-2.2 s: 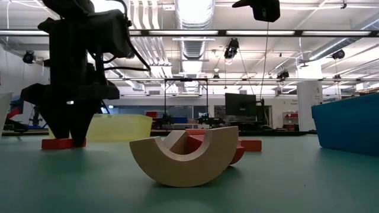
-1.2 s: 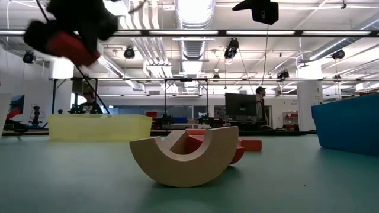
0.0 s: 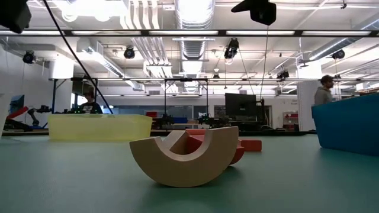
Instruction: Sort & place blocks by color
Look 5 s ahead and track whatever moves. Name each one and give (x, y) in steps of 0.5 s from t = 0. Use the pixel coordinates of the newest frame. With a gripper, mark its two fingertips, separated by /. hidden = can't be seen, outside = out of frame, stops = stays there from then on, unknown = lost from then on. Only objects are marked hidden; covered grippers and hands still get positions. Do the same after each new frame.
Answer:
orange rectangular block: (247, 145) (247, 145) (247, 145) (247, 145) (247, 145) (247, 145) (247, 145) (247, 145) (247, 145) (247, 144) (245, 119)
robot's left gripper: outside outside outside outside (62, 27)/(62, 7) (112, 17)/(108, 1) (112, 12)/outside (113, 16)/(107, 2) (114, 18)/(109, 5) (115, 19)/(111, 6) (116, 20)/(112, 8)
robot's right gripper: outside/(229, 9) outside/(229, 9) outside/(229, 9) outside/(230, 9) outside/(219, 19) (199, 21)/(216, 41) (224, 70)/(252, 81) (227, 107)/(253, 109) (229, 143)/(255, 142) (231, 142)/(245, 142) (229, 127)/(243, 127)

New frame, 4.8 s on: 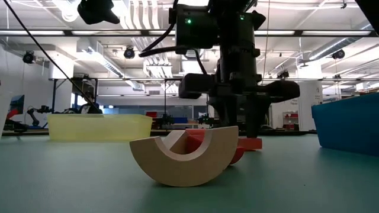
orange rectangular block: (246, 143) (243, 83) (298, 24) (363, 26) (377, 62) hidden hidden hidden hidden hidden hidden
robot's left gripper: (116, 20)/(112, 8) (116, 20)/(112, 8) (117, 21)/(114, 10) (118, 22)/(115, 11) (118, 22)/(115, 11) (118, 22)/(115, 11) (122, 19)/(120, 7) (122, 19)/(120, 7) (122, 19)/(120, 6) (122, 19)/(120, 6) outside
robot's right gripper: (231, 140)/(245, 140) (231, 82)/(244, 85) (287, 24)/(302, 28) (368, 15)/outside outside outside outside outside (286, 47)/(300, 52) (247, 30)/(257, 37) outside/(209, 11)

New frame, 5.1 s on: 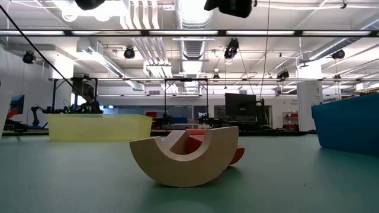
natural wood triangular block: (179, 145) (179, 145) (179, 145) (179, 145) (179, 145) (179, 146) (179, 146) (179, 146) (180, 140) (174, 102) (153, 27)
robot's right gripper: outside/(203, 9) outside/(176, 6) (175, 75)/(175, 89) (177, 125)/(176, 127) (172, 134)/(168, 134) (167, 135)/(170, 134) (162, 121)/(171, 125) (187, 139)/(191, 139) (180, 144)/(184, 144) (173, 92)/(178, 97) (152, 23)/(158, 32)

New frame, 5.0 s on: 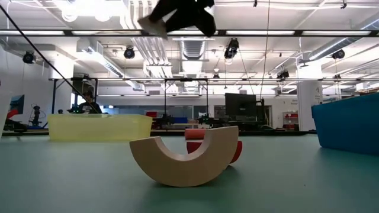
natural wood triangular block: (153, 27) hidden hidden hidden hidden hidden hidden (133, 89) hidden hidden hidden
robot's left gripper: outside outside outside outside outside outside (154, 17)/(157, 10) (139, 76)/(143, 75) (124, 112)/(128, 111) (124, 118)/(128, 118) (126, 118)/(130, 118)
robot's right gripper: (152, 23)/(158, 32) outside outside outside outside outside outside/(209, 11) outside/(210, 13) (203, 2)/(209, 17) stops

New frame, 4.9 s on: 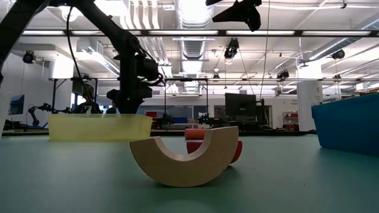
robot's left gripper: (126, 118)/(130, 118) (126, 118)/(130, 118) (126, 118)/(130, 118) (125, 118)/(130, 118) (123, 117)/(131, 117) (128, 87)/(136, 84) (134, 47)/(139, 39) (132, 29)/(138, 17) (131, 26)/(138, 12) (131, 24)/(137, 9) (133, 27)/(139, 13)
robot's right gripper: (203, 4)/(210, 18) (203, 4)/(210, 18) (203, 4)/(210, 19) (203, 4)/(210, 18) (203, 4)/(210, 19) (208, 19)/(216, 32) (206, 33)/(213, 45) (198, 57)/(205, 65) (193, 86)/(194, 88) (194, 111)/(195, 111) (198, 130)/(200, 127)

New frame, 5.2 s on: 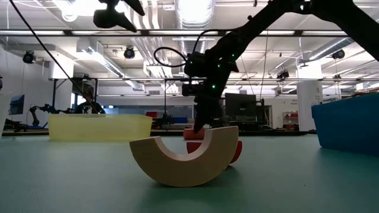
orange cylinder block: (194, 134) (195, 132) (194, 123) (203, 79) (211, 35) (274, 17) (352, 4) hidden hidden hidden hidden
robot's right gripper: (195, 128)/(196, 127) (194, 136)/(195, 136) (192, 123)/(193, 124) (193, 76)/(199, 82) (197, 32)/(206, 42) (240, 12)/(255, 22) outside outside outside outside outside

